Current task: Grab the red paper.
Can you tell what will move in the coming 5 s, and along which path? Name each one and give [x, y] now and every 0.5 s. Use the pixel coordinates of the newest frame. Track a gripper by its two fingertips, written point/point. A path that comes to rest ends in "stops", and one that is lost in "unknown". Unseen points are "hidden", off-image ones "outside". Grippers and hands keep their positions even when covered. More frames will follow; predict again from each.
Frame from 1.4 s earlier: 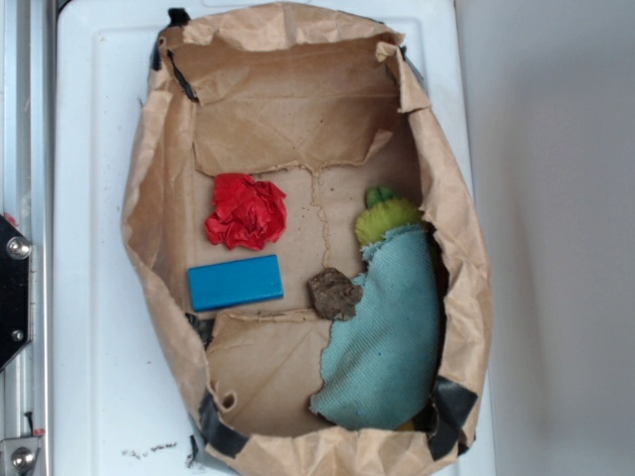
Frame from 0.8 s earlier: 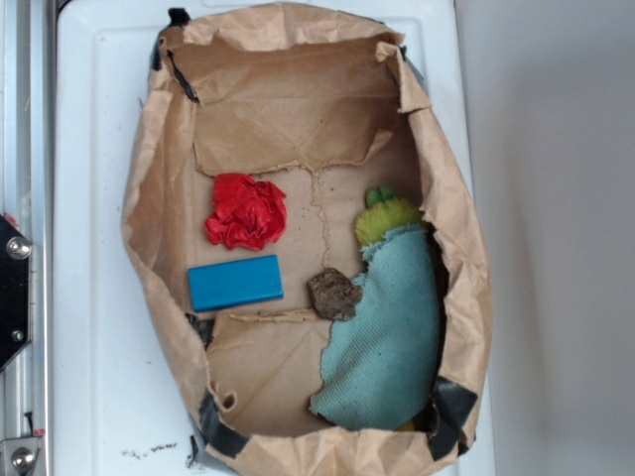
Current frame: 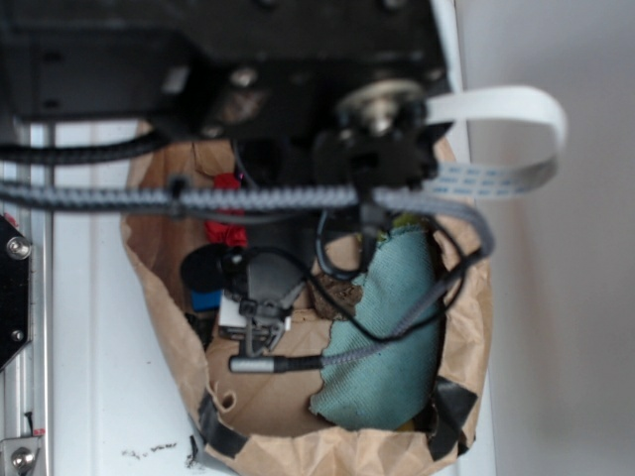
black robot gripper: [260, 302]/[278, 169] [265, 293]/[278, 162] [268, 287]/[279, 159] [280, 276]/[299, 159] [292, 260]/[317, 154] [233, 269]/[276, 164] [218, 263]/[266, 164] [228, 260]/[258, 166] [228, 258]/[250, 174] [235, 245]/[250, 183] [241, 233]/[249, 193]

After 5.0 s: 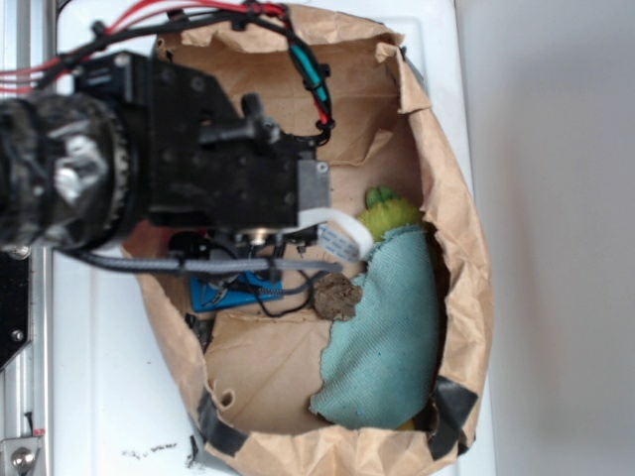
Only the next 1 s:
crumpled red paper: hidden [293, 212] [317, 220]
black robot gripper: [241, 233]/[249, 193] [285, 235]/[293, 192] [321, 245]/[329, 196]

